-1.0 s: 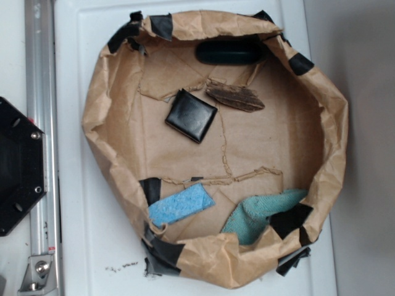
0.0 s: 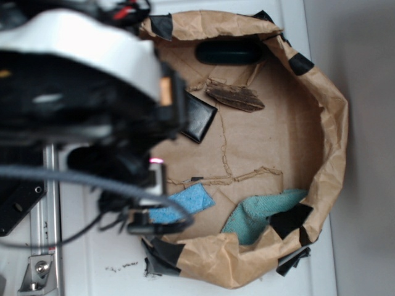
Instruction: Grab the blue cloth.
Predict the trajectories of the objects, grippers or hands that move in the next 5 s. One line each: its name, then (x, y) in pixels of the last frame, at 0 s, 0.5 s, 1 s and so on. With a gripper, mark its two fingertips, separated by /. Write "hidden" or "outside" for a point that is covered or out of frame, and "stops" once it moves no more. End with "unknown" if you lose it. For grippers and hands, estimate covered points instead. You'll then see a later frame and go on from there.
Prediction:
robot's right gripper: (151, 76)/(158, 164) (242, 87)/(230, 153) (252, 141)/(229, 197) (267, 181)/(238, 229) (270, 199)/(241, 240) (277, 195)/(258, 224) (280, 190)/(264, 219) (242, 128)/(238, 151) (237, 101)/(230, 137) (276, 163)/(249, 216) (289, 214)/(260, 254)

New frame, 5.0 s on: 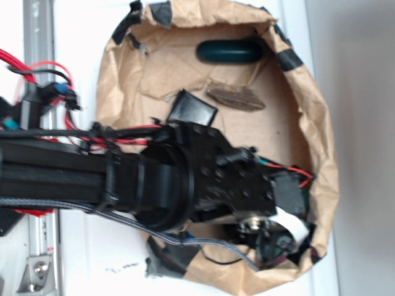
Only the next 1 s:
blue-green cloth: hidden (272, 210) (254, 160)
robot's right gripper: (289, 214)/(260, 254) (289, 211)/(270, 238) (254, 147)/(243, 178)

